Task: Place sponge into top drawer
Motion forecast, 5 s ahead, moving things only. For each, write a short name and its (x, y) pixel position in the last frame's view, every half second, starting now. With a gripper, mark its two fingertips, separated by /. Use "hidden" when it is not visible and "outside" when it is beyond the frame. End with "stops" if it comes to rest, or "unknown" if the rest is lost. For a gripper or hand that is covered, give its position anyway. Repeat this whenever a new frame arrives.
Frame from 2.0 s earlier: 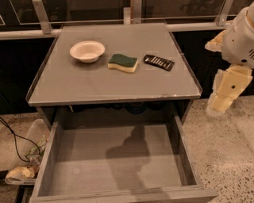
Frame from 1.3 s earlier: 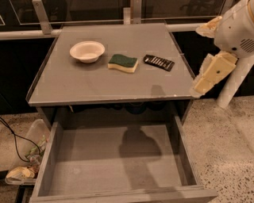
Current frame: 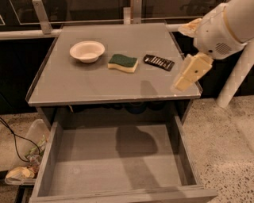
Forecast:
robot gripper with yellow fingers: (179, 29)/(174, 91) (165, 30)/(157, 86) (155, 31)/(145, 83) (145, 34)/(135, 80) (137, 36)/(127, 78) (131, 40)/(122, 77) (131, 45)/(121, 79) (134, 49)/(124, 81) (131, 54)/(124, 78) (127, 59)/(124, 74) (127, 60)/(123, 73)

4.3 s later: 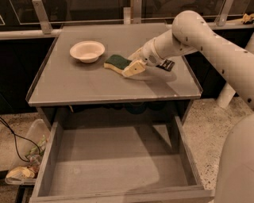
green and yellow sponge: (119, 65) (119, 65) (119, 64) (120, 65) (123, 63) (128, 62) (133, 67) (135, 72) (139, 97) (142, 124) (140, 143)
robot gripper with yellow fingers: (128, 59)/(124, 75) (127, 60)/(124, 73) (127, 60)/(123, 72) (128, 60)/(125, 72) (132, 57)/(129, 71) (138, 55)/(136, 71) (145, 59)/(142, 77) (146, 63)/(144, 82) (150, 88)/(149, 109) (152, 115)/(152, 139) (150, 136)/(149, 159)

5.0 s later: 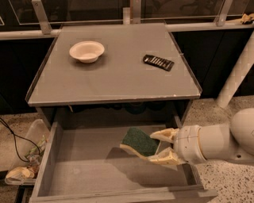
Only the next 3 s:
green and yellow sponge: (140, 143) (135, 144) (131, 144) (130, 145) (128, 147) (128, 149) (127, 152)
robot gripper with yellow fingers: (150, 136)/(149, 159) (144, 137)/(141, 157) (139, 138)/(135, 156) (138, 139)/(134, 157) (137, 141)/(132, 159) (136, 142)/(131, 161) (135, 144)/(131, 163)

